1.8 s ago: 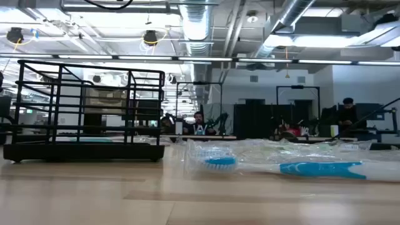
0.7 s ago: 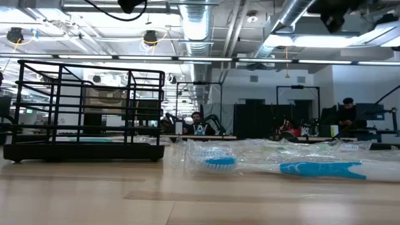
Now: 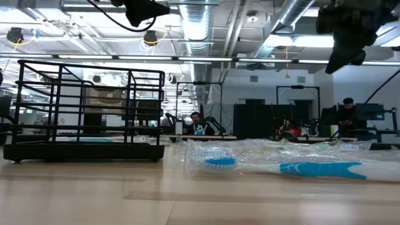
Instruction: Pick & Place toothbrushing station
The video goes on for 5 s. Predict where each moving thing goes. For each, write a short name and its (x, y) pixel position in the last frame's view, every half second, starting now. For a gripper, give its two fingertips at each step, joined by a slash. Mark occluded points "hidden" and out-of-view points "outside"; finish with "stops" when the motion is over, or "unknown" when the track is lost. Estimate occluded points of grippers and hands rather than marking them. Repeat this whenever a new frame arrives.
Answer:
wrapped blue and white toothbrush: (317, 148) (317, 148) (317, 148) (317, 148) (317, 148) (317, 147) (316, 145) (308, 133) (290, 107) (267, 79) (244, 51)
robot's left gripper: (169, 9)/outside (172, 16)/outside (170, 11)/outside (170, 9)/outside (170, 8)/outside (170, 8)/outside (170, 8)/outside (170, 8)/outside (171, 10)/outside (174, 9)/(171, 3) outside
robot's right gripper: (326, 76)/(326, 76) (344, 104)/(345, 105) (355, 119)/(355, 119) (364, 134)/(366, 132) (356, 140)/(359, 138) (356, 155)/(360, 154) (356, 155)/(357, 154) (358, 149)/(358, 149) (330, 115)/(330, 115) (296, 82)/(296, 82) (270, 57)/(270, 57)

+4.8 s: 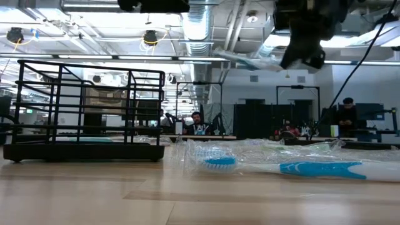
wrapped blue and white toothbrush: (251, 62) (234, 36) (216, 10) (205, 2) (206, 1) (206, 1) (204, 1) (202, 3) (202, 6) (191, 8) (172, 5)
robot's left gripper: outside/(189, 7) outside/(209, 12) outside/(211, 15) outside/(216, 7) outside/(215, 8) outside/(215, 8) outside outside outside/(213, 1) outside/(203, 1) outside
robot's right gripper: (280, 67)/(280, 67) (251, 31)/(251, 31) (244, 13)/(244, 13) (231, 8)/(231, 8) outside outside outside outside outside outside outside

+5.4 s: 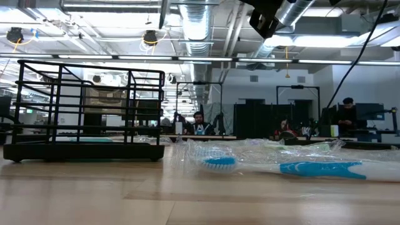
wrapped blue and white toothbrush: (164, 5) (126, 7) (88, 8) (67, 13) (59, 20) (54, 35) (48, 49) (49, 51) (54, 50) (59, 48) (62, 50)
robot's left gripper: outside outside outside outside outside outside (65, 15)/(60, 12) (66, 9)/(61, 6) (74, 19)/(63, 12) (85, 20)/(60, 4) (86, 21)/(59, 4)

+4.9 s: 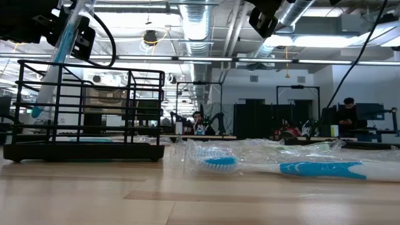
wrapped blue and white toothbrush: (64, 47) (56, 58) (56, 66) (55, 71) (59, 72) (60, 73) stops
robot's left gripper: (87, 21)/(58, 4) (79, 20)/(49, 3) (74, 32)/(47, 18) (71, 56)/(50, 46) (77, 72)/(60, 65) (80, 69)/(63, 62) (82, 46)/(65, 36) (97, 48)/(86, 40) (111, 46)/(108, 40) (125, 81)/(127, 79) (122, 106)/(125, 103)

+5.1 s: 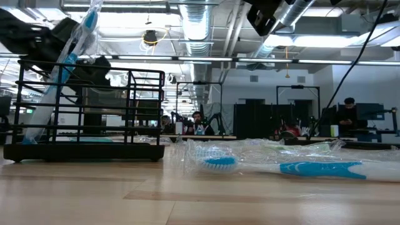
wrapped orange and white toothbrush: (128, 141) (128, 141) (128, 141) (128, 141) (128, 141) (128, 141) (128, 141) (127, 131) (124, 107) (125, 78) (115, 66)
robot's left gripper: (121, 110)/(124, 108) (126, 118)/(128, 118) (120, 131)/(121, 131) (121, 131)/(121, 133) (122, 134)/(121, 136) (123, 141)/(122, 142) (120, 140)/(120, 140) (118, 140)/(118, 140) (133, 103)/(133, 103) (131, 76)/(131, 75) (126, 54)/(126, 54)
robot's right gripper: outside outside/(237, 9) (242, 5)/(236, 21) (238, 20)/(232, 35) stops

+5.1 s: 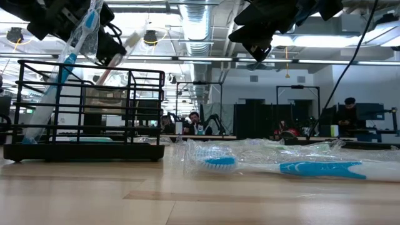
wrapped blue and white toothbrush: (62, 76) (62, 76) (62, 76) (60, 74) (58, 72) stops
wrapped orange and white toothbrush: (112, 64) (100, 49) (87, 34) (81, 24) (76, 14) (62, 9) (55, 17) (47, 22) (40, 27) (44, 29) (47, 36)
robot's left gripper: (125, 51)/(125, 51) (113, 26)/(113, 25) outside outside outside outside outside outside outside outside outside

